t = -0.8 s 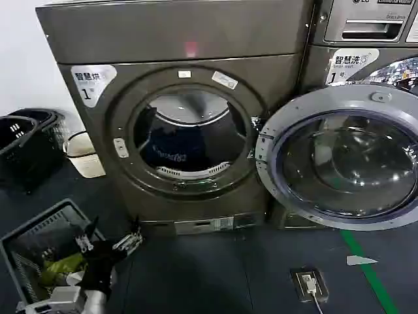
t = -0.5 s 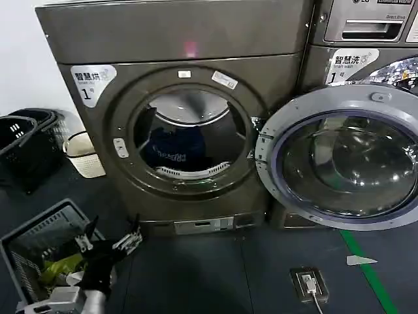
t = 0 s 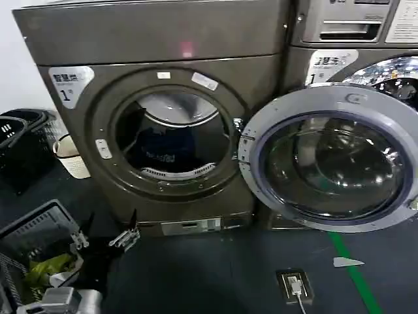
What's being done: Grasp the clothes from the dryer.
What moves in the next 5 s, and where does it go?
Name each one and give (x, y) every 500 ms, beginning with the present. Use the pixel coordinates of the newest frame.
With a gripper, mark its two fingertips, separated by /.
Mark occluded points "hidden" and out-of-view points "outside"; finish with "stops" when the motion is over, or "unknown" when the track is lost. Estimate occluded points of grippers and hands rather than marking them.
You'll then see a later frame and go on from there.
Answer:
dark blue garment: (163, 148) (155, 148) (150, 150) (148, 158) (146, 165) (144, 174) (142, 185) (141, 195) (140, 206) (140, 211) (140, 211)
robot's left gripper: (108, 214)/(139, 214) (108, 213)/(139, 212) (109, 211)/(141, 211) (109, 209)/(141, 210) (113, 209)/(144, 210) (115, 210)/(146, 211) (115, 209)/(146, 210) (115, 208)/(146, 209) (122, 195)/(150, 196) (134, 159)/(157, 159) (153, 142)/(173, 145)

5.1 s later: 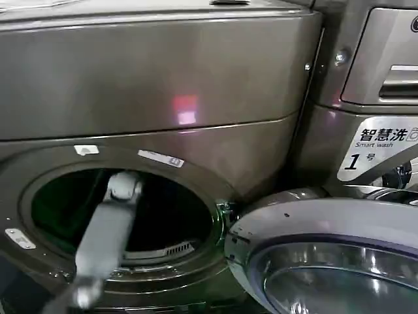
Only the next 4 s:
dark blue garment: (140, 211) (140, 211) (140, 211) (140, 211) (140, 211) (140, 211) (146, 201) (148, 196) (145, 200)
robot's left gripper: (157, 140)/(176, 145) (182, 157)/(191, 172) (166, 167)/(166, 184) (158, 176)/(156, 193) (157, 188)/(155, 199) (156, 198)/(156, 199) (164, 197)/(164, 197) (186, 169)/(186, 169) (169, 136)/(169, 136)

